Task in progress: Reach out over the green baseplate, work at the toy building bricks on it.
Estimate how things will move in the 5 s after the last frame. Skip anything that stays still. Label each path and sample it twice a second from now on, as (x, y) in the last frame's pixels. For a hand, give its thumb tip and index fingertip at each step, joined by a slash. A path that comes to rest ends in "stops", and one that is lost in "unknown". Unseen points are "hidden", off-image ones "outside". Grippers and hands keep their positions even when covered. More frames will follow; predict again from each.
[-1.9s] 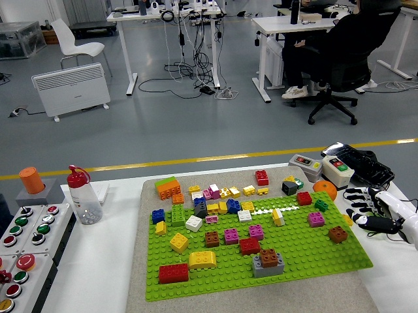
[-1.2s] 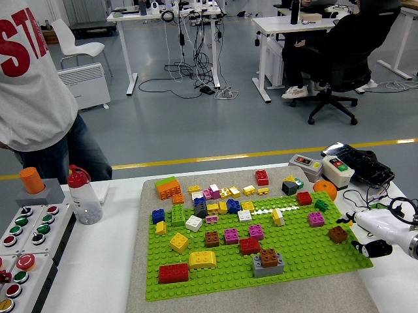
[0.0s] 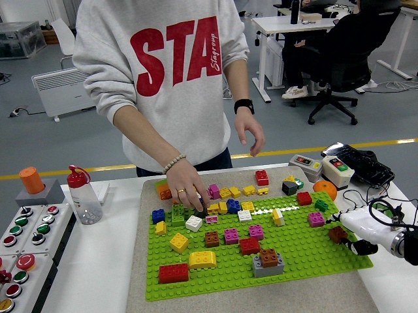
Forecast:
brown square brick: (338, 234) (338, 234) (338, 234) (336, 234) (328, 220) (305, 229) (291, 236) (289, 242) (283, 249) (284, 252) (284, 254)
dark gray rounded brick: (201, 210) (205, 204) (280, 220) (281, 227) (283, 226) (301, 216) (311, 209) hidden hidden (347, 242) (347, 242)
yellow and white brick: (278, 217) (281, 217) (290, 218) (290, 218) (293, 217) (293, 216) (293, 216) (293, 216) hidden (294, 218) (300, 228)
magenta square brick: (256, 232) (256, 232) (256, 232) (256, 232) hidden hidden (279, 240) (279, 240) hidden hidden hidden
white and black robot hand: (342, 240)/(326, 222) (344, 239)/(330, 225) (344, 240)/(331, 227) (341, 241)/(329, 227) (334, 227)/(322, 213) (310, 236)/(298, 222) (297, 243)/(286, 228) (293, 250)/(285, 233) (288, 257)/(281, 239) (289, 261)/(283, 243) (289, 263)/(284, 245)
human hand with bracelet on the left: (208, 204)/(201, 211) (212, 199)/(206, 205) (287, 211)/(287, 222) (255, 228)/(261, 238) (276, 235)/(283, 247) (228, 200)/(231, 211) (222, 191)/(225, 202) (275, 213)/(283, 224) (304, 215)/(314, 225) (289, 210)/(298, 223) (265, 219)/(267, 232)
human hand with watch on the right: (244, 143)/(253, 155) (276, 213)/(287, 217) (287, 207)/(302, 216) (281, 213)/(298, 219) (281, 210)/(300, 215) (296, 206)/(312, 208) (310, 210)/(325, 212) (327, 223)/(341, 228) (341, 224)/(355, 229) (319, 207)/(335, 220) (314, 209)/(326, 223)

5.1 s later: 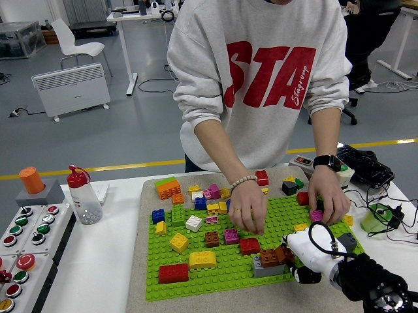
brown square brick: (284, 254) (287, 254) (283, 242) (278, 246) (274, 247) (270, 250) (271, 251) (277, 243) (291, 235) (303, 236) (305, 239)
brown square brick: (212, 239) (212, 239) (212, 239) (212, 239) (212, 239) (212, 239) (212, 239) (212, 239) (212, 239) (221, 237) (228, 237)
red curved brick: (250, 246) (271, 232) (287, 237) (287, 237) hidden hidden hidden (287, 237) (287, 237) (296, 235) (303, 234)
magenta square brick: (231, 236) (231, 236) (231, 236) (231, 236) (231, 236) (231, 236) (231, 236) (231, 236) (231, 236) (241, 234) (247, 234)
green studded baseplate: (251, 245) (251, 245) (251, 245) (251, 245) (251, 245) (251, 245) (251, 245) (251, 245) (251, 245) (261, 243) (268, 242)
white and black robot hand: (289, 263)/(284, 245) (292, 263)/(287, 246) (287, 252)/(281, 232) (283, 257)/(278, 237) (279, 258)/(274, 238) (275, 261)/(270, 240) (275, 261)/(271, 242) (280, 253)/(276, 233) (295, 245)/(291, 226) (307, 245)/(303, 226) (309, 249)/(304, 230)
human hand with bracelet on the left: (261, 220)/(261, 234) (261, 226)/(270, 238) (265, 208)/(274, 220) (178, 148)/(174, 160) (157, 151)/(156, 162) (158, 152)/(157, 163) (158, 154)/(157, 165) (152, 161)/(151, 171) (157, 191)/(148, 206) (168, 206)/(157, 225) (173, 204)/(164, 226)
human hand with watch on the right: (313, 210)/(324, 223) (312, 211)/(324, 223) (308, 203)/(330, 214) (296, 147)/(306, 149) (272, 148)/(282, 151) (270, 146)/(281, 149) (270, 147)/(280, 150) (268, 147)/(278, 150) (297, 173)/(313, 182) (324, 193)/(345, 203) (318, 197)/(350, 203)

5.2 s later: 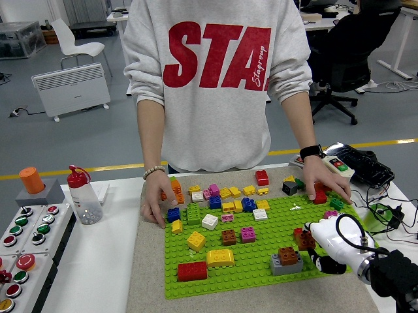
brown square brick: (306, 240) (320, 241) (321, 245) (307, 249) (305, 251) (304, 252) (303, 252) (302, 249) (302, 251) stops
white and black robot hand: (310, 250)/(304, 231) (324, 250)/(319, 231) (326, 254)/(320, 235) (313, 258)/(305, 240) (311, 260)/(303, 241) (309, 261)/(301, 243) (308, 261)/(300, 243) (308, 258)/(299, 240) (307, 259)/(298, 241) stops
human hand with watch on the right: (312, 199)/(350, 203) (291, 194)/(323, 200) (261, 187)/(282, 203) stops

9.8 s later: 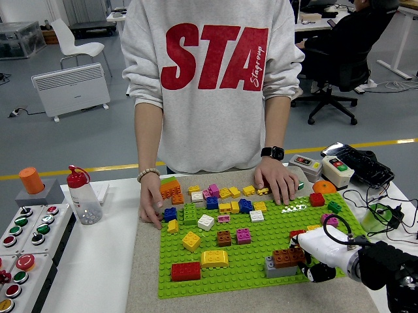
white and black robot hand: (300, 264)/(291, 246) (300, 265)/(291, 248) (299, 266)/(290, 248) (300, 268)/(292, 248) (300, 273)/(293, 244) (301, 273)/(294, 237) (298, 261)/(291, 225) (283, 232)/(276, 201) (254, 220)/(243, 197) (237, 221)/(225, 201) (235, 225)/(223, 206)
human hand with bracelet on the left: (160, 206)/(160, 229) (156, 200)/(155, 217) (118, 125)/(135, 144) (93, 89)/(120, 110) (86, 88)/(112, 108) (94, 88)/(119, 106) (110, 103)/(131, 115) (120, 135)/(129, 135) (104, 134)/(107, 131) (82, 136)/(87, 136) (117, 158)/(120, 167)
human hand with watch on the right: (260, 188)/(278, 204) (260, 188)/(278, 204) (260, 188)/(278, 205) (259, 188)/(278, 205) (258, 189)/(277, 205) (257, 188)/(276, 204) (257, 183)/(274, 199) (257, 173)/(272, 188) (207, 159)/(221, 172) (176, 154)/(192, 165) (213, 169)/(234, 179)

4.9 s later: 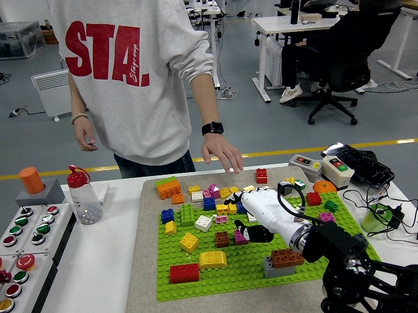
brown square brick: (222, 239) (222, 239) (230, 244) (239, 249) stops
magenta square brick: (241, 236) (241, 236) (241, 236) (242, 236) (243, 235) (232, 212) (229, 216) (230, 218) (231, 222) stops
white and black robot hand: (236, 222)/(225, 203) (233, 237)/(217, 220) (240, 236)/(230, 219) (257, 221)/(249, 203) (260, 227)/(251, 210) (250, 242)/(242, 226) (241, 250)/(233, 233) (236, 254)/(228, 236) (236, 254)/(228, 237) (240, 258)/(229, 239) (243, 258)/(232, 241)
human hand with bracelet on the left: (93, 142)/(97, 149) (213, 222)/(212, 240) (221, 231)/(228, 247) (231, 240)/(238, 255) (239, 234)/(247, 243) (230, 208)/(234, 216) (227, 209)/(231, 220) (227, 212)/(232, 223) (225, 209)/(224, 220) (230, 241)/(241, 253) (185, 220)/(188, 227)
human hand with watch on the right: (208, 163)/(228, 173) (236, 194)/(257, 202) (236, 194)/(258, 203) (236, 194)/(259, 207) stops

